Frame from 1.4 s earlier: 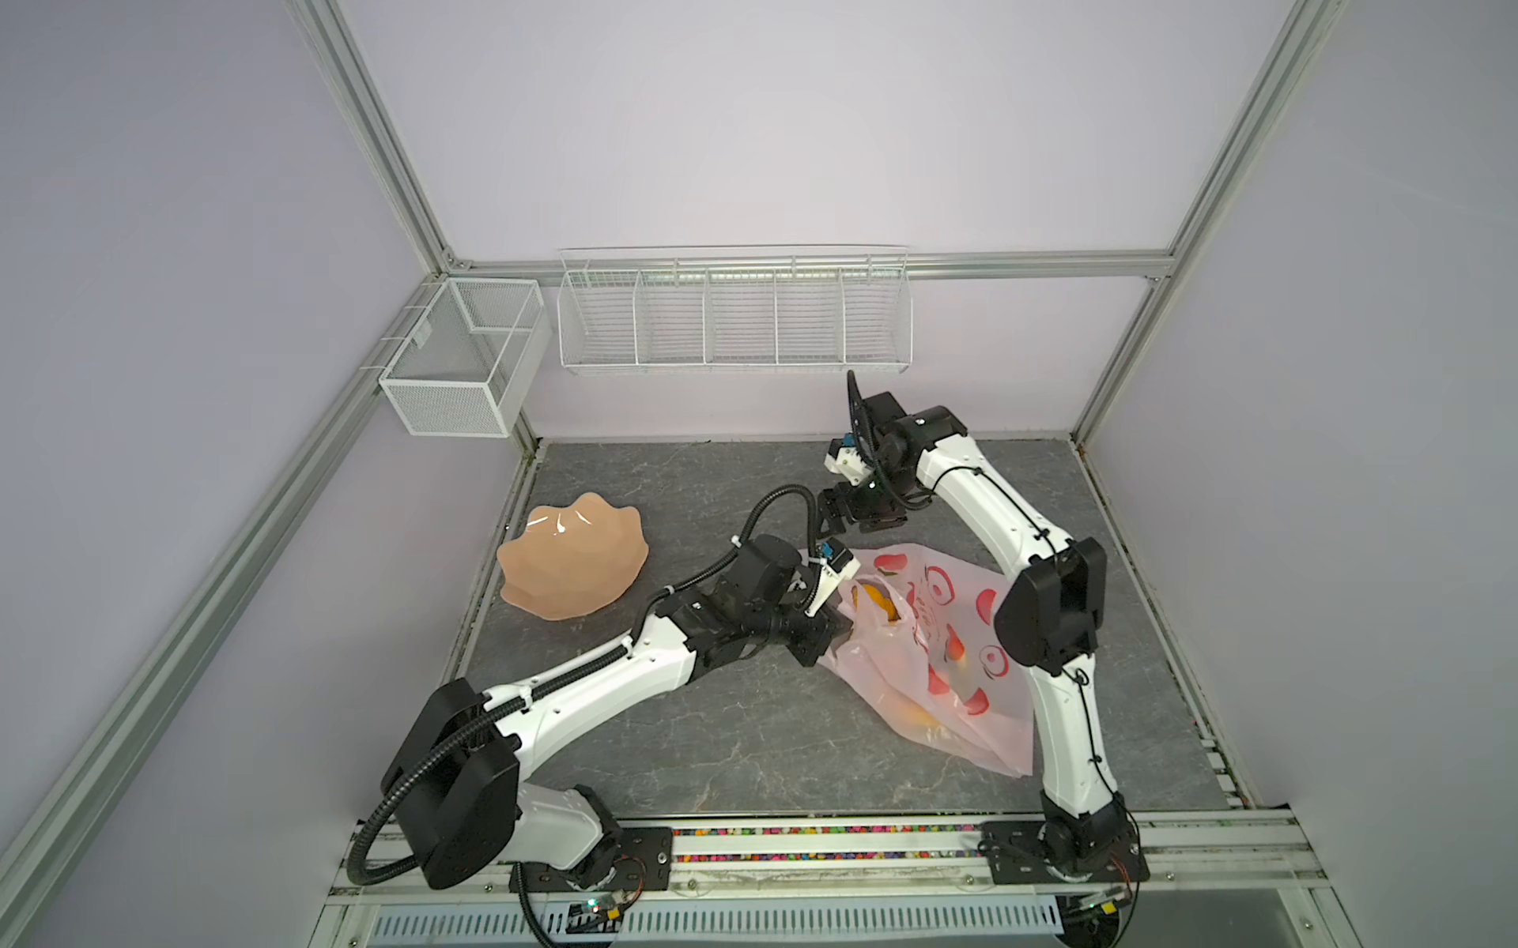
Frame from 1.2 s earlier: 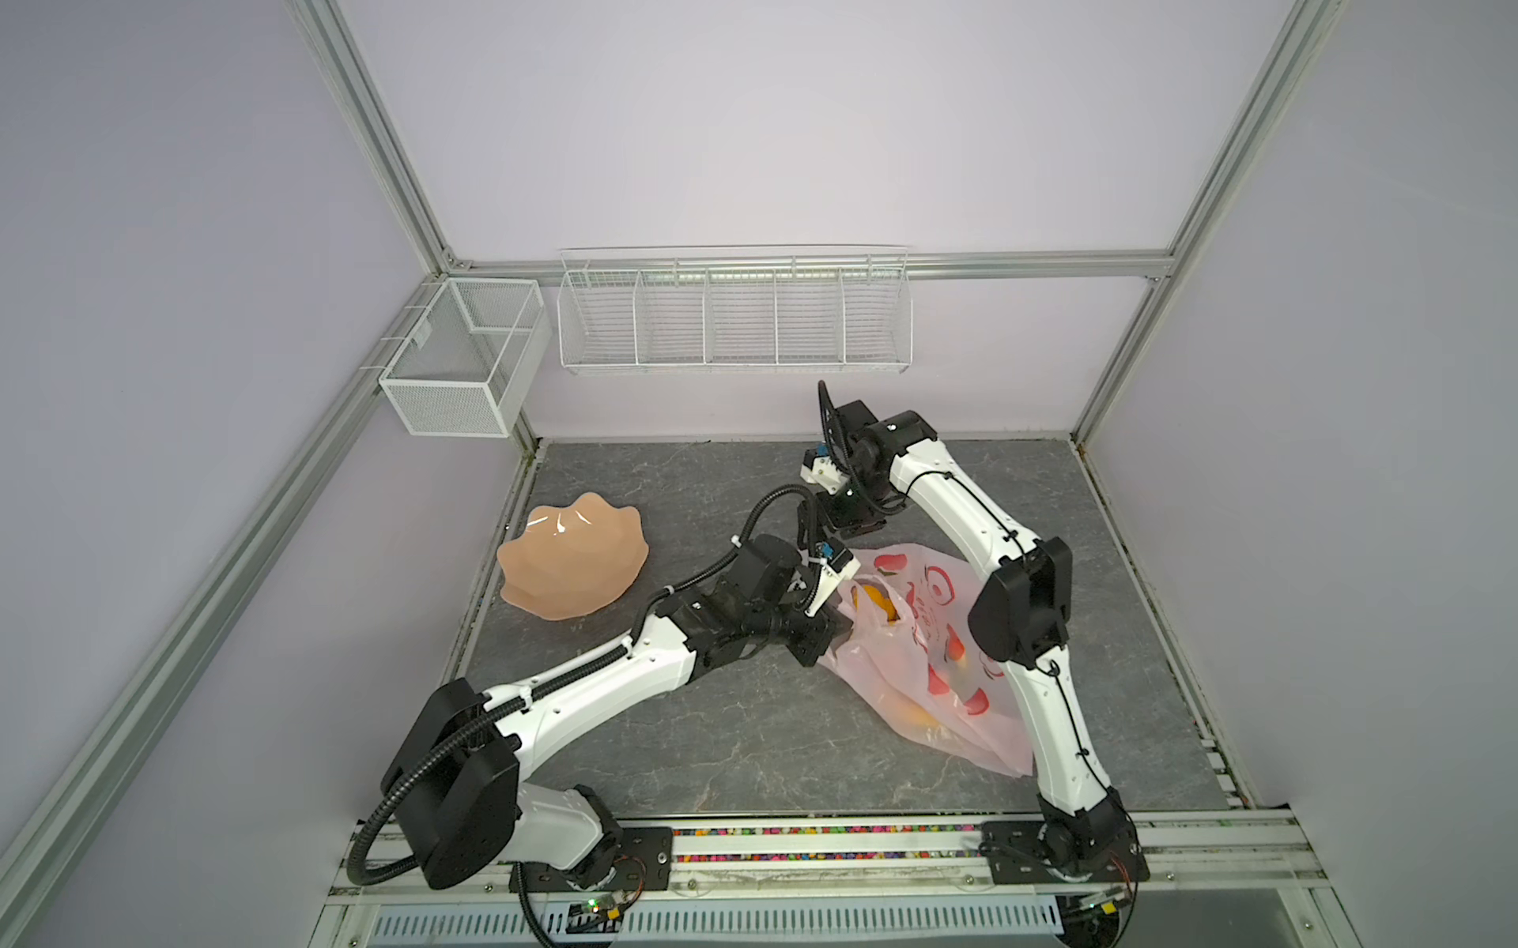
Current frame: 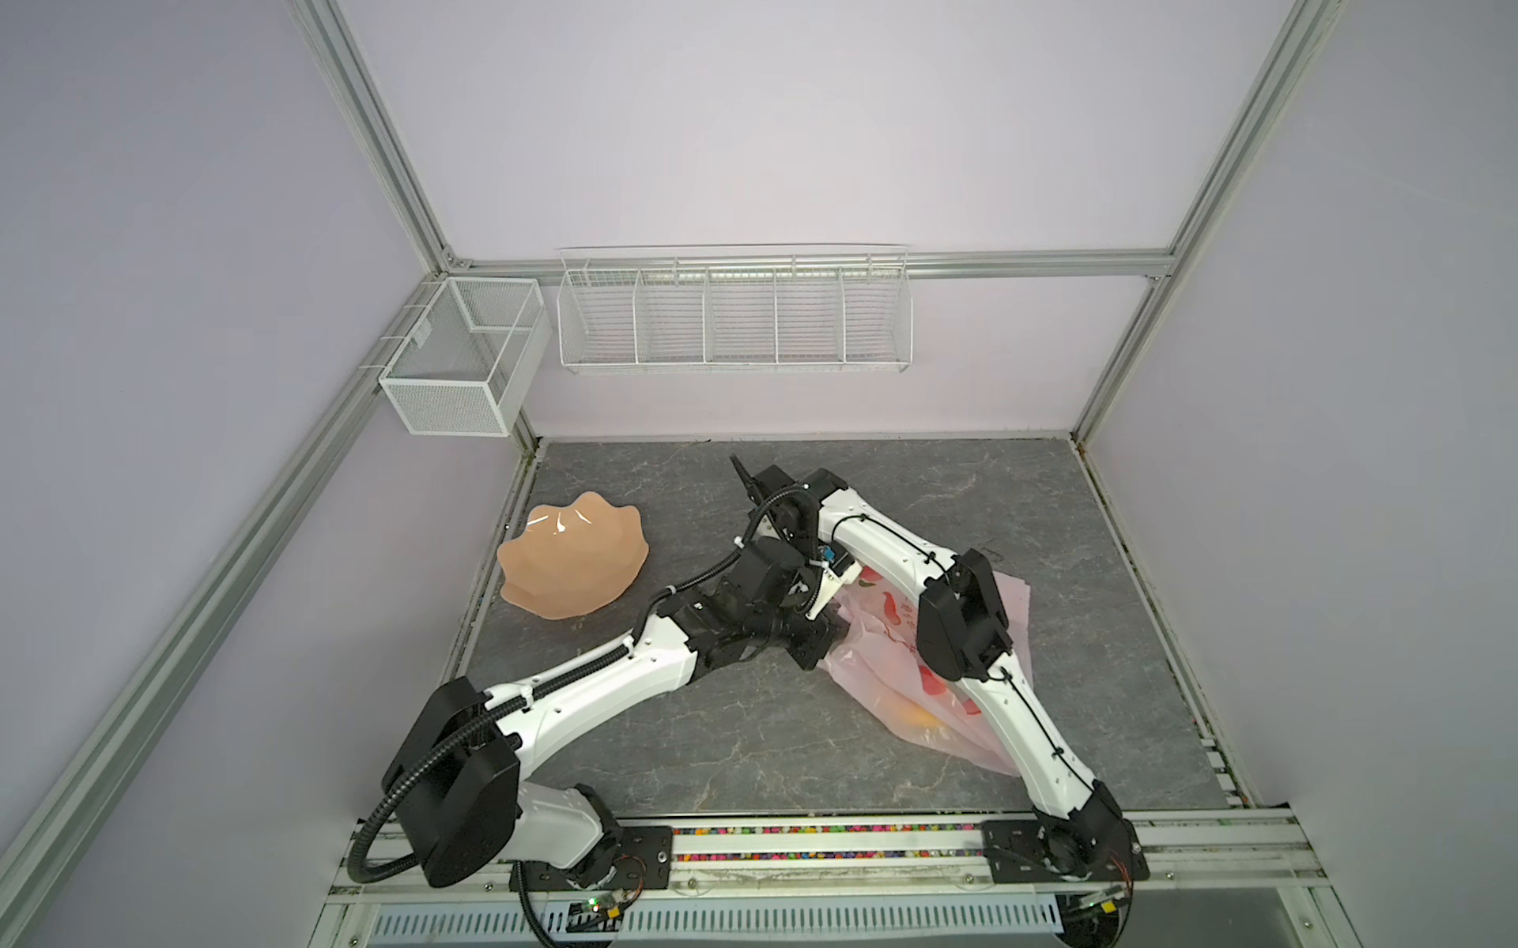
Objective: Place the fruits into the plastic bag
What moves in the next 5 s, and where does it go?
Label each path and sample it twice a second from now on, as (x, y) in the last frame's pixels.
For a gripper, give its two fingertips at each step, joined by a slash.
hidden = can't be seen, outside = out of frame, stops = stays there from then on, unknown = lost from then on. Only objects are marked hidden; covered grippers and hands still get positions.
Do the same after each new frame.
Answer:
pink plastic bag with fruit: (934, 656) (917, 641) (851, 590) (844, 533) (837, 531) (821, 507) stops
robot's left gripper: (848, 628)/(849, 629) (827, 586)/(828, 587) (767, 460)/(768, 460) (738, 396)/(740, 396) (733, 418)/(746, 421) (638, 408)/(710, 405) (583, 575)/(653, 561) (550, 608)/(612, 587) (569, 576)/(629, 564) (577, 554)/(635, 546) (576, 559)/(634, 551)
robot's right gripper: (796, 582)/(814, 564) (839, 525)/(840, 525) (933, 447)/(934, 447) (995, 452)/(996, 452) (964, 501)/(969, 503) (997, 470)/(1052, 492) (1013, 573)/(1071, 589) (1004, 597)/(1061, 605) (993, 576)/(1047, 579) (1005, 564)/(1057, 571) (1005, 564)/(1057, 571)

